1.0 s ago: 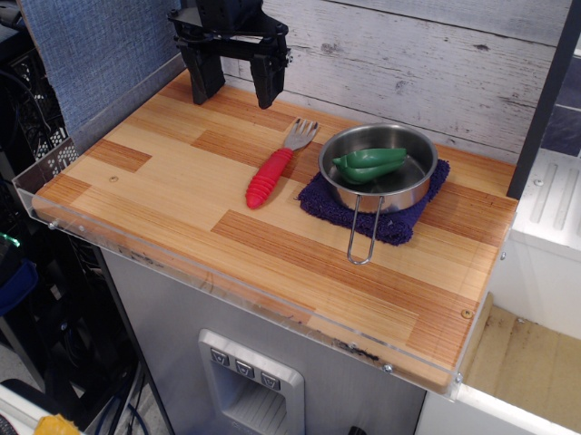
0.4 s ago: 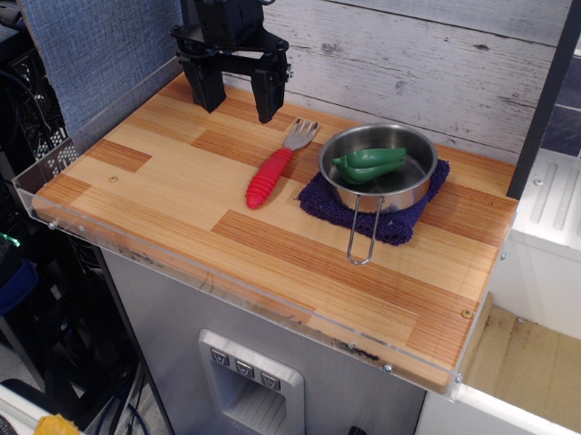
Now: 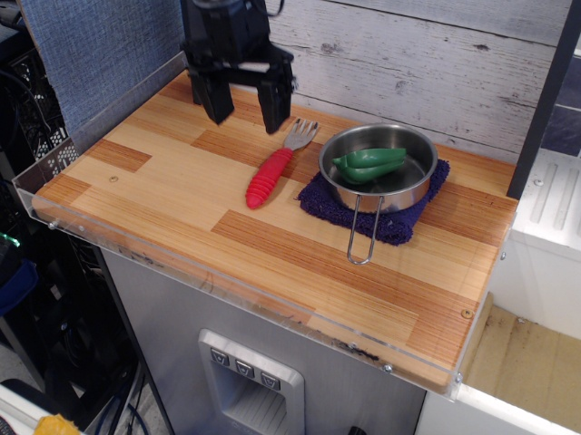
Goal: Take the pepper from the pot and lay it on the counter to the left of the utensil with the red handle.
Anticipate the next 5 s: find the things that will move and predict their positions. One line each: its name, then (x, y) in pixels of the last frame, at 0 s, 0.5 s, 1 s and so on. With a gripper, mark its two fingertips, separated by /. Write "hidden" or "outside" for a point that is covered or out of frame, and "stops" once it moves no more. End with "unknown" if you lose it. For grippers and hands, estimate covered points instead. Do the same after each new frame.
green toy pepper half: (368, 165) (369, 168) (370, 170) (367, 170) (363, 175) (338, 180) (299, 183) (252, 117) (222, 110) (219, 124) (218, 126)
steel pot with wire handle: (377, 171) (377, 171) (377, 171) (379, 171) (379, 174) (363, 189) (349, 202) (329, 193) stops
folded purple cloth: (374, 190) (374, 190) (374, 190) (374, 190) (374, 193) (363, 207) (350, 217) (333, 213) stops
black robot gripper: (221, 122)/(273, 132) (281, 145)/(336, 160) (340, 168)/(399, 187) (346, 166)/(397, 187) (349, 169)/(394, 191) (328, 175)/(373, 193) (290, 177)/(331, 193) (245, 111)/(282, 125) (214, 106)/(245, 114) (213, 119)/(244, 129) (205, 121)/(255, 133)

